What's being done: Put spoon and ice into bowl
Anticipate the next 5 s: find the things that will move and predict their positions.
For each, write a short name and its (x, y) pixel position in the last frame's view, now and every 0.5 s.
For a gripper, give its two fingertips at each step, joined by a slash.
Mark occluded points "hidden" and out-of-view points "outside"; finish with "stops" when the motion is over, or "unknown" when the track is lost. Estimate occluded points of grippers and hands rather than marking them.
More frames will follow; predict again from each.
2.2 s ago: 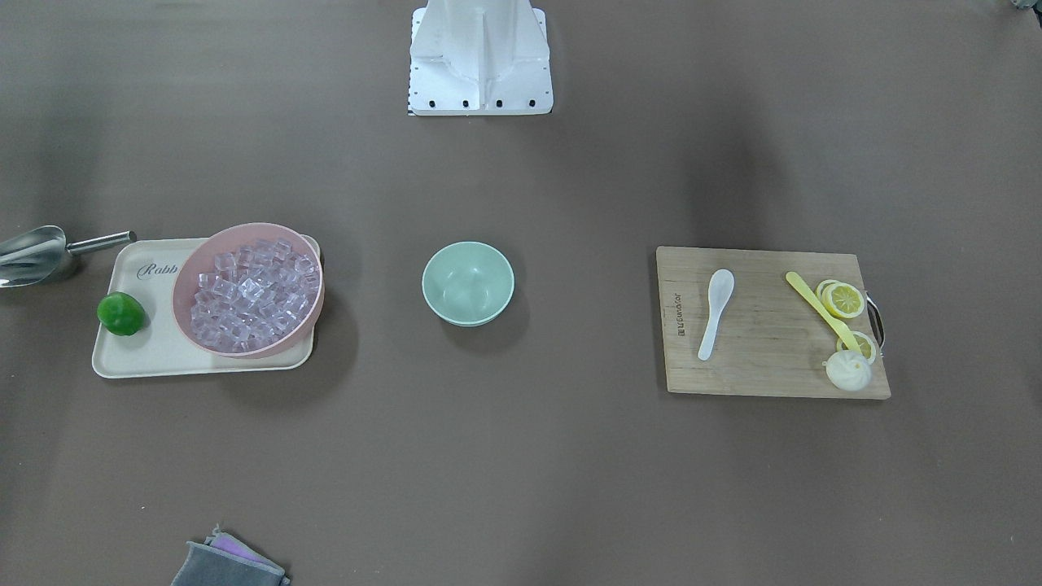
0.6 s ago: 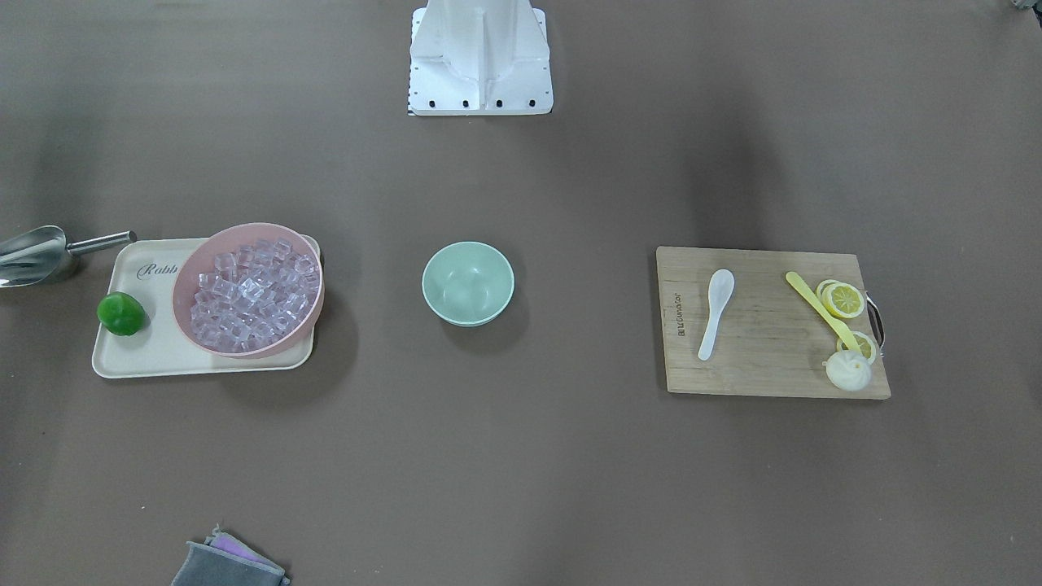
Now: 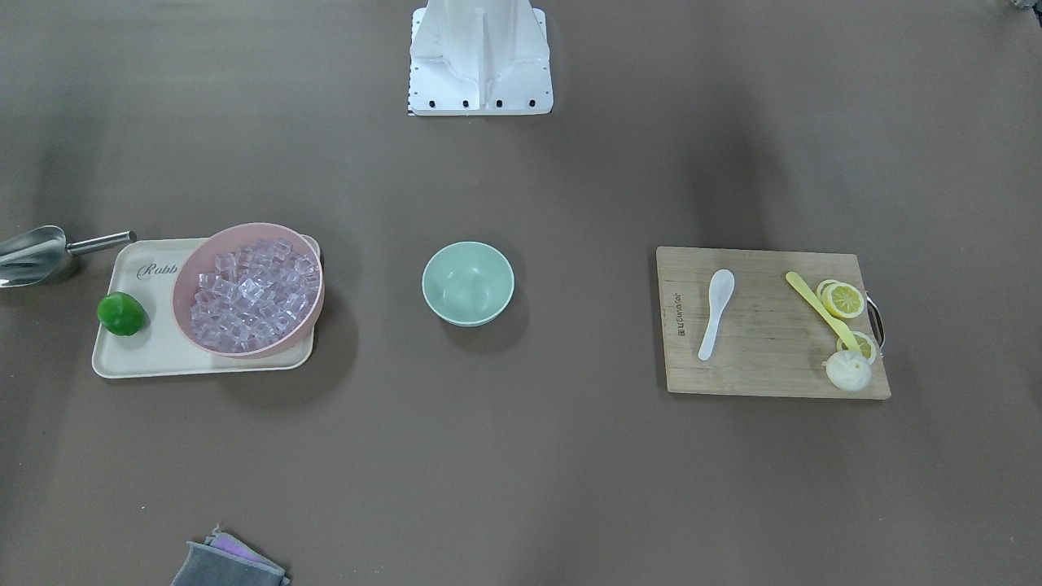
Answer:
clear ice cube: (251, 290) (251, 290) (251, 290) (251, 290) (251, 290) (251, 290) (253, 289) (257, 288) (304, 284) (383, 277) (432, 284)
robot's left gripper: outside outside outside outside outside outside outside outside outside/(1033, 230) (964, 284)/(910, 287) (859, 333)/(801, 338)
robot's right gripper: outside outside (190, 233)/(127, 252) (265, 247)/(214, 251) (266, 278)/(227, 272) (272, 290)/(240, 283) (268, 293)/(241, 287) (266, 290)/(252, 287) (297, 292)/(283, 289) (395, 273)/(380, 271) (453, 256)/(439, 254)

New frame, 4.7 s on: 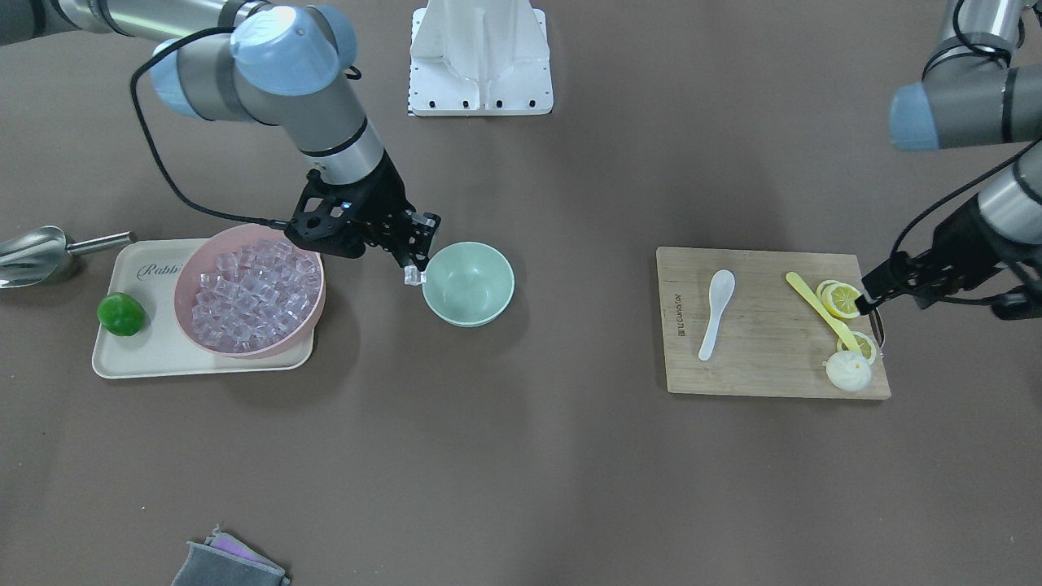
clear ice cube: (412, 275) (443, 289) (472, 302) (467, 298) (462, 294) (458, 290) (458, 290) (458, 290) hidden hidden hidden
white spoon: (716, 311) (716, 311) (716, 311) (715, 311) (714, 312) (711, 312) (656, 303) (568, 294) (491, 297) (475, 304) (475, 304)
robot's left gripper: (916, 305)/(861, 309) (837, 343)/(780, 348) (794, 354)/(737, 355) (751, 347)/(698, 340) (737, 335)/(702, 327) (715, 325)/(693, 319) (688, 319)/(684, 317) (568, 304)/(564, 304) (473, 302)/(468, 302) (513, 304)/(478, 301) (707, 301)/(646, 295)
robot's right gripper: (423, 268)/(408, 265) (462, 250)/(448, 248) (481, 248)/(436, 242) (435, 272)/(378, 265) (380, 271)/(322, 264) (364, 269)/(305, 263) (358, 268)/(299, 262) (259, 256)/(200, 255) (171, 255)/(109, 259) (169, 255)/(107, 260) (153, 248)/(88, 259)

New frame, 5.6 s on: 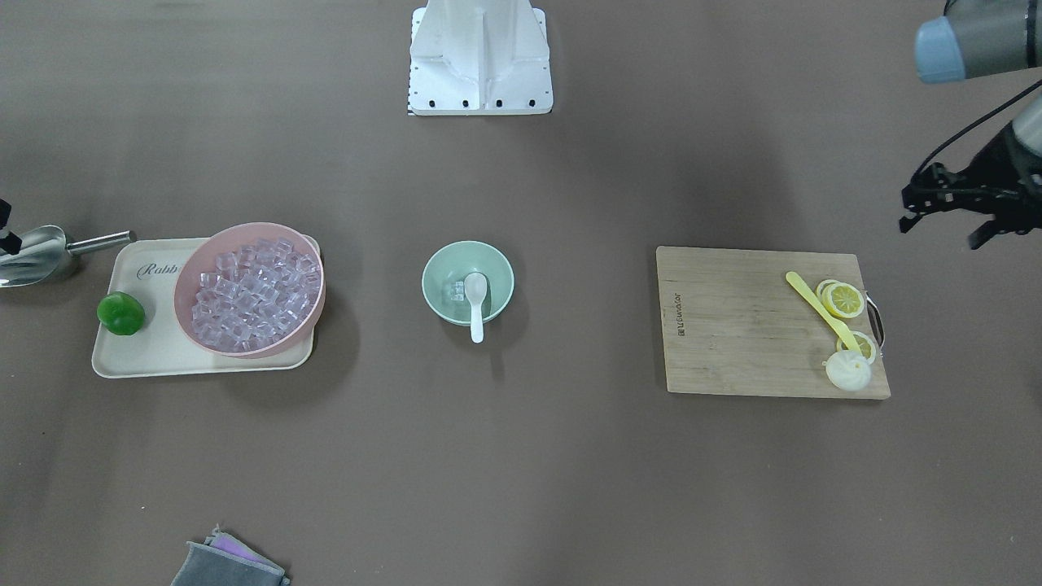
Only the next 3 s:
robot's left gripper: (969, 246)/(904, 230) outside/(1020, 199) outside/(1019, 188) outside/(1022, 182) outside/(1034, 188) stops
robot's right gripper: (18, 249)/outside outside outside outside outside outside outside

